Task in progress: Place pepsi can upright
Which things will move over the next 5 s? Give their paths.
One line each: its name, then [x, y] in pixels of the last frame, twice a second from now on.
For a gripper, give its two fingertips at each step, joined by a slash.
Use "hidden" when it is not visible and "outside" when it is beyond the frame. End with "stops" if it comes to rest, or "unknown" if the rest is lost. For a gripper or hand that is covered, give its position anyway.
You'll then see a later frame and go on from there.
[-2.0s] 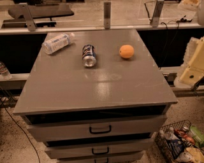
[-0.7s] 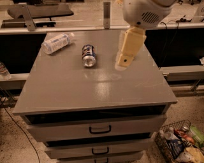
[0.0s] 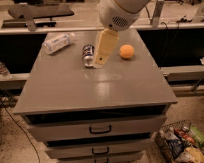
blue pepsi can: [89, 56] [89, 56] [89, 56] [89, 56] [89, 56] [89, 56] [89, 56] [89, 55] [88, 54] [88, 53] [89, 45]
robot gripper: [97, 67]/[97, 60] [89, 62]/[90, 56] [78, 57]/[82, 51] [69, 50]/[75, 45] [65, 50]/[81, 43] [67, 53]/[94, 45] [71, 53]/[109, 46] [70, 54]/[105, 49] [74, 53]/[100, 48] [78, 52]/[96, 48] [79, 44]/[93, 39]

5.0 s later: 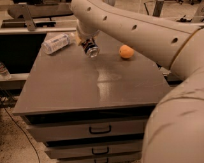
blue pepsi can: [89, 45] [89, 40] [91, 35] [105, 34] [109, 34] [107, 35] [107, 40] [109, 45] [111, 52] [112, 56] [112, 58]
robot gripper: [79, 44]/[93, 39] [78, 37]/[90, 33] [80, 31]/[90, 26] [95, 29]/[105, 24] [99, 29]/[110, 24] [98, 30]/[109, 25] [98, 34]/[111, 29] [100, 41]/[113, 33] [101, 47]/[114, 39] [102, 52]/[114, 43] [103, 58]/[117, 45]

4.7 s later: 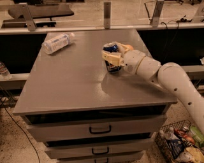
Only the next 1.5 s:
robot gripper: [103, 54]/[114, 44] [103, 60]/[118, 46] [103, 65]/[122, 47] [110, 70]/[136, 46]

